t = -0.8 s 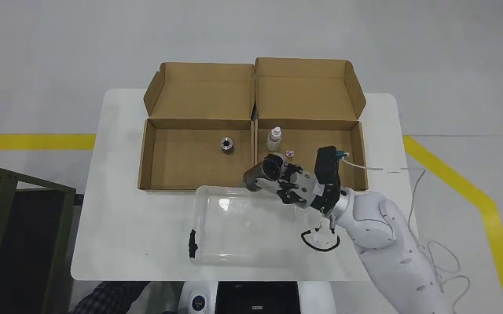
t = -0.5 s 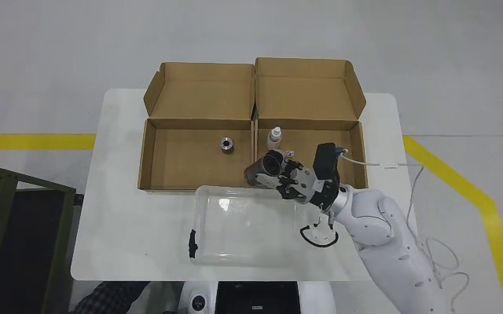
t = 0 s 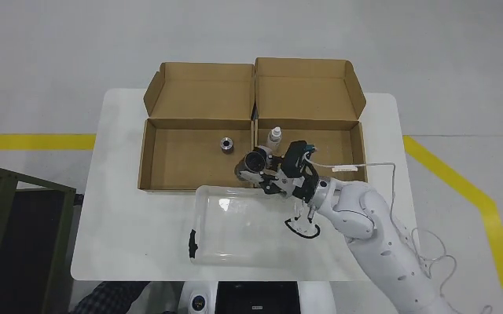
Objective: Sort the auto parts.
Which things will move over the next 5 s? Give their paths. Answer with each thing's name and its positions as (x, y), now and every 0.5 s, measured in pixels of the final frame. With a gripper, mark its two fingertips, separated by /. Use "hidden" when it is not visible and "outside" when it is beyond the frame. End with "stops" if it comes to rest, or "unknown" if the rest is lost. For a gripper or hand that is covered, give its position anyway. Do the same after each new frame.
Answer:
dark metal cylindrical sleeve: (250, 166) (238, 161) stops
robot's right gripper: (241, 172)/(252, 153) (228, 166)/(240, 146) (219, 166)/(230, 147) (221, 164)/(231, 146) (223, 165)/(233, 147) (221, 170)/(235, 146) (215, 167)/(231, 137) (226, 170)/(251, 127) (273, 178)/(310, 135) (315, 182)/(358, 149) (342, 186)/(389, 160)

